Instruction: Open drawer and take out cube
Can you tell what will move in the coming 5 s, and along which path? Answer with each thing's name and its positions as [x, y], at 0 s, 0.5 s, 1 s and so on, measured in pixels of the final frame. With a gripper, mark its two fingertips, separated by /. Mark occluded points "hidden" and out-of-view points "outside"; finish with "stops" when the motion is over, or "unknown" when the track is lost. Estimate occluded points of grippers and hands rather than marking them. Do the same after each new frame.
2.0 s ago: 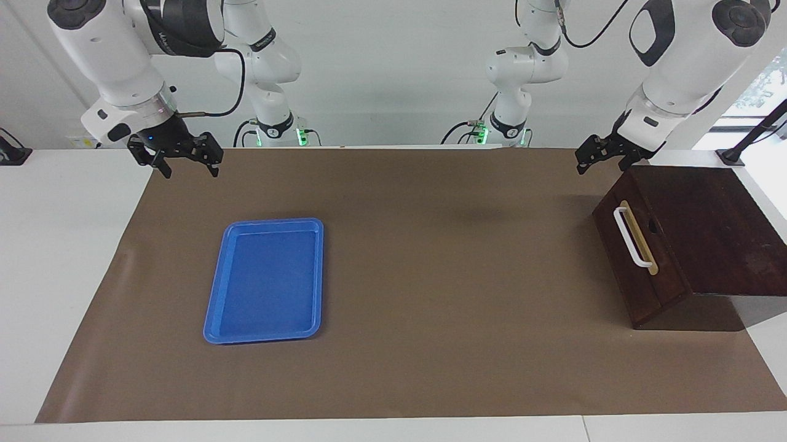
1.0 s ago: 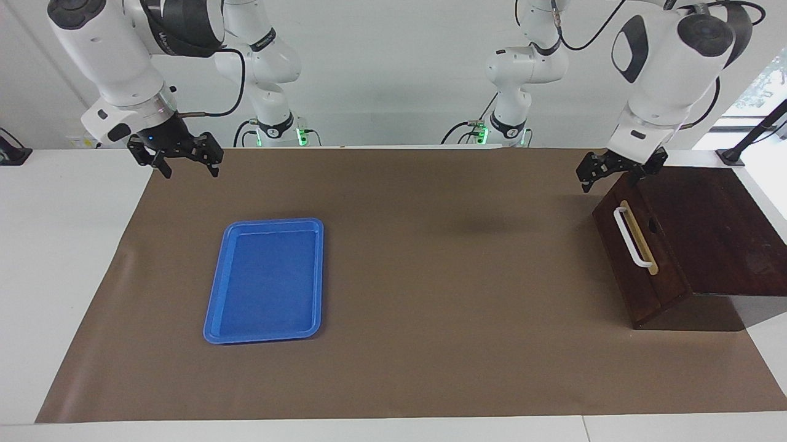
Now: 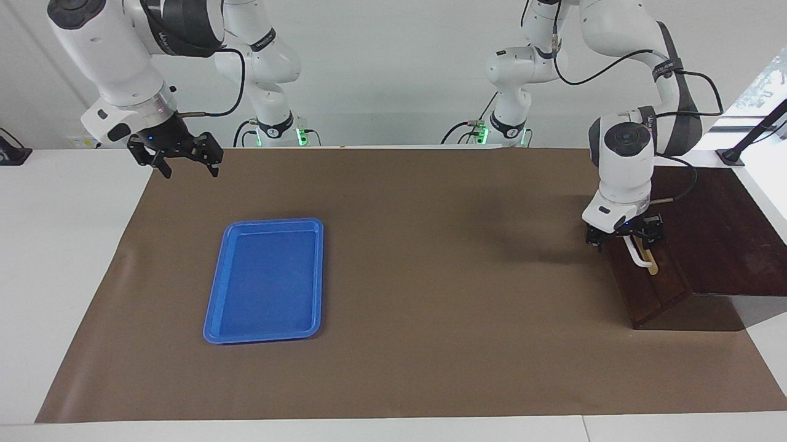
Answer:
yellow cube: hidden hidden [621, 228] [611, 227] [611, 227] [611, 227] [611, 227] [611, 227] [611, 227] [588, 217] [535, 210]
wooden drawer with white handle: [679, 242] [653, 242] [630, 242] [620, 242] stops
robot's left gripper: [602, 249]/[643, 246] [588, 255]/[628, 251] [530, 254]/[567, 251] [534, 250]/[572, 246] [570, 224]/[609, 210] [640, 226]/[647, 196] [637, 232]/[627, 202] [632, 239]/[617, 210] [626, 235]/[617, 218] [637, 218]/[626, 200] [547, 220]/[537, 201]
robot's right gripper: [170, 175]/[214, 173] [170, 175]/[214, 173] [170, 175]/[214, 173] [169, 175]/[213, 174] [169, 174]/[213, 174] [170, 174]/[213, 174] [177, 173]/[220, 176] [191, 173]/[228, 182] [240, 177]/[264, 195] [301, 193]/[314, 219] [338, 191]/[348, 219]

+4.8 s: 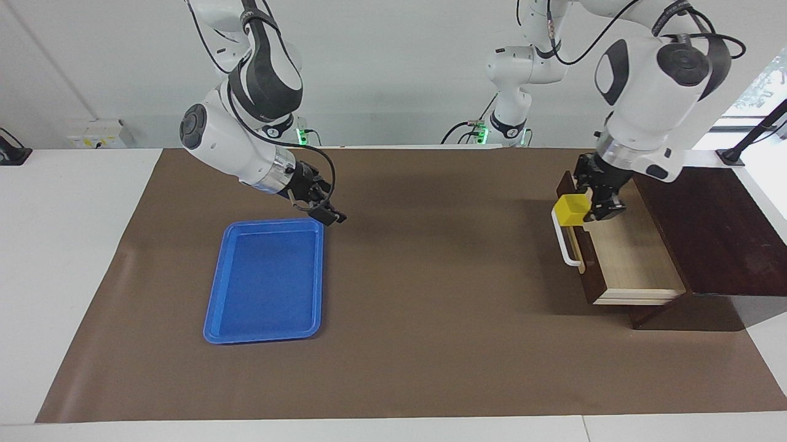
yellow cube: [572, 210] [476, 209] [445, 208] stops
robot's left gripper: [591, 218]/[581, 199] [483, 218]/[475, 200] [456, 219]/[449, 201] [455, 218]/[448, 201] [454, 218]/[448, 201] [456, 219]/[449, 201] [456, 220]/[449, 203] [456, 220]/[449, 203] [456, 220]/[449, 203] [456, 221]/[449, 203] [469, 228]/[457, 198]
robot's right gripper: [330, 192]/[341, 219] [351, 190]/[360, 218] [374, 196]/[381, 226] [404, 202]/[413, 231] [419, 212]/[424, 243] [427, 209]/[433, 239] [435, 201]/[442, 231] [434, 202]/[440, 231] [437, 209]/[441, 227] stops

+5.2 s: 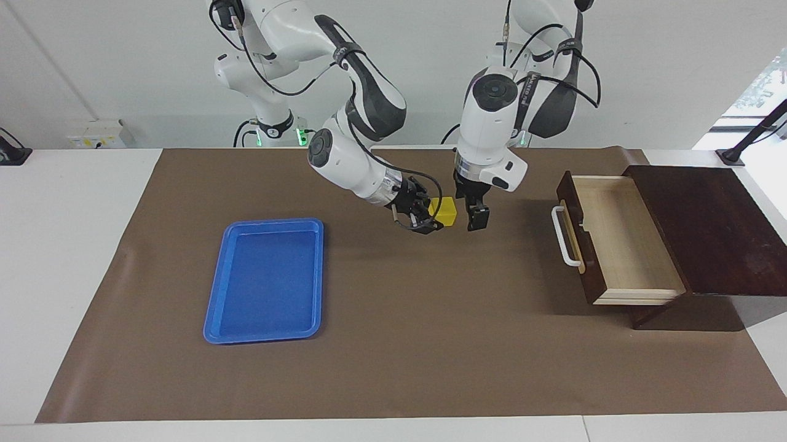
yellow cube: [443, 211] [379, 243] [312, 267] [285, 271] [284, 274] [297, 276] [300, 279] stops
wooden drawer with white handle: [620, 242] [620, 242] [631, 242] [664, 242] [679, 242] stops
robot's left gripper: [491, 235]/[478, 205] [555, 250]/[545, 219] [594, 252]/[584, 221] [641, 248]/[629, 218] [641, 248]/[632, 217] [606, 217]/[615, 188] [588, 180]/[622, 167] [576, 184]/[612, 177] [585, 180]/[623, 174] stops
robot's right gripper: [435, 211]/[439, 229] [377, 240]/[377, 260] [308, 266]/[306, 284] [280, 269]/[279, 286] [280, 271]/[279, 289] [298, 274]/[297, 292] [295, 271]/[294, 299] [287, 273]/[287, 304] [261, 247]/[270, 275] [217, 208]/[247, 222] [180, 163]/[223, 164]

